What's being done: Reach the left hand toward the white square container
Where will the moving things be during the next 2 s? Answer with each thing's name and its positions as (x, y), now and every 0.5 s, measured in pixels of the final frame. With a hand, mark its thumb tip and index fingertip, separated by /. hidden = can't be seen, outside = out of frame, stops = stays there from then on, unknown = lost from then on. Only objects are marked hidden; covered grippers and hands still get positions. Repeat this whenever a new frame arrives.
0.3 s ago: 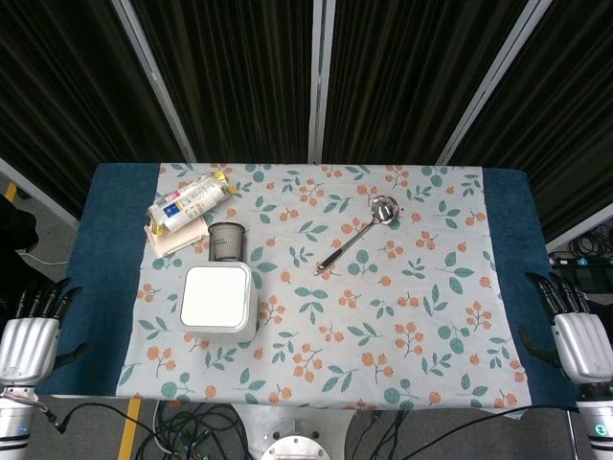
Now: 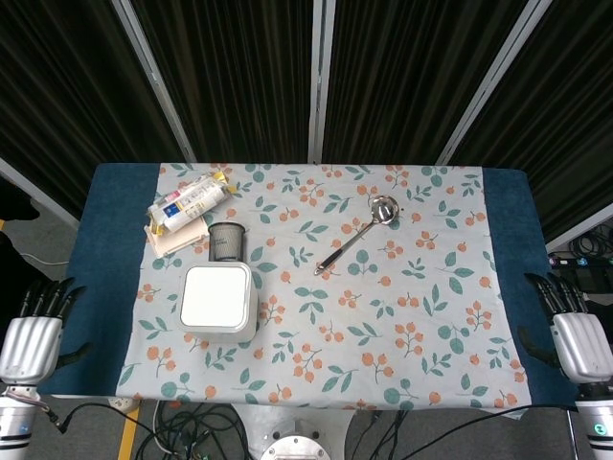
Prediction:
left robot hand: (90, 344)/(85, 287) (143, 351)/(158, 300) (180, 354)/(207, 309) (173, 342)/(195, 296) (152, 326)/(162, 275)

